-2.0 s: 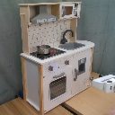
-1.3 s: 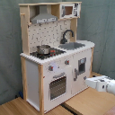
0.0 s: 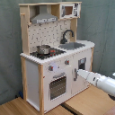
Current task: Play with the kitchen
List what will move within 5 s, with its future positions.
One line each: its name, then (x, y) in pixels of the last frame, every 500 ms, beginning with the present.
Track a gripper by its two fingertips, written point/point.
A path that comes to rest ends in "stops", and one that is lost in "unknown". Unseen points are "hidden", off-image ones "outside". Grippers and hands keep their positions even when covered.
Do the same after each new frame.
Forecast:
white robot gripper: (77, 71)/(83, 75) (75, 70)/(81, 75) (74, 70)/(80, 75) (74, 69)/(79, 76) (74, 68)/(77, 77) (74, 67)/(77, 77) (75, 67)/(76, 77) (75, 67)/(75, 78) (75, 69)/(73, 79) (74, 70)/(73, 80) (73, 70)/(71, 80)

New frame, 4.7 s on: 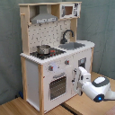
white oven door with window: (58, 88) (58, 88) (58, 88) (58, 88) (58, 88) (58, 88) (58, 88) (58, 88) (59, 89) (61, 90) (61, 91)
white robot gripper: (74, 71)/(72, 81) (72, 70)/(70, 80) (69, 68)/(68, 79) (67, 69)/(67, 79) (65, 70)/(66, 79) (64, 70)/(65, 79) (62, 70)/(64, 79) (62, 71)/(64, 79) (64, 74)/(64, 76) (65, 75)/(65, 77) (66, 76)/(66, 78)

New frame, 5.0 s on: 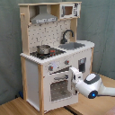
white oven door with window: (61, 91) (62, 91) (63, 93) (64, 93) stops
white robot gripper: (66, 76)/(66, 78) (67, 77)/(67, 79) (67, 78)/(67, 80) (68, 79)/(68, 82) (68, 78)/(68, 84) (66, 76)/(66, 85) (63, 75)/(64, 86) (59, 75)/(61, 85) (56, 72)/(58, 83) (53, 69)/(56, 79) (52, 65)/(57, 74)

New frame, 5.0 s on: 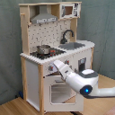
white robot gripper: (52, 65)/(57, 74) (53, 61)/(58, 70) (54, 56)/(59, 65) (56, 53)/(62, 60) (57, 53)/(64, 60) (59, 55)/(67, 61) (61, 57)/(70, 62) (65, 61)/(75, 65) (68, 65)/(80, 67) (71, 68)/(83, 69) (72, 68)/(84, 70)

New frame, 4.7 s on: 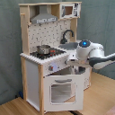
white oven door with window: (64, 93) (64, 93) (64, 93) (64, 93) (64, 93) (64, 93) (64, 95) (65, 97) (64, 99) stops
white robot gripper: (72, 68)/(84, 69) (72, 69)/(84, 70) (71, 71)/(83, 73) (71, 75)/(83, 76) (71, 77)/(83, 78) (72, 78)/(81, 79) (76, 81)/(79, 82) (78, 85)/(79, 85) (78, 87)/(80, 87) (78, 88)/(80, 88) (76, 86)/(78, 86)

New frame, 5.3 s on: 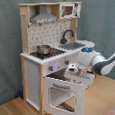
white robot gripper: (75, 83)/(77, 84) (72, 79)/(80, 82) (70, 75)/(82, 79) (72, 72)/(84, 76) (74, 69)/(87, 73) (75, 66)/(88, 70) (75, 59)/(86, 63) (73, 51)/(84, 56) (69, 47)/(80, 51) (66, 44)/(77, 48) (62, 43)/(73, 47)

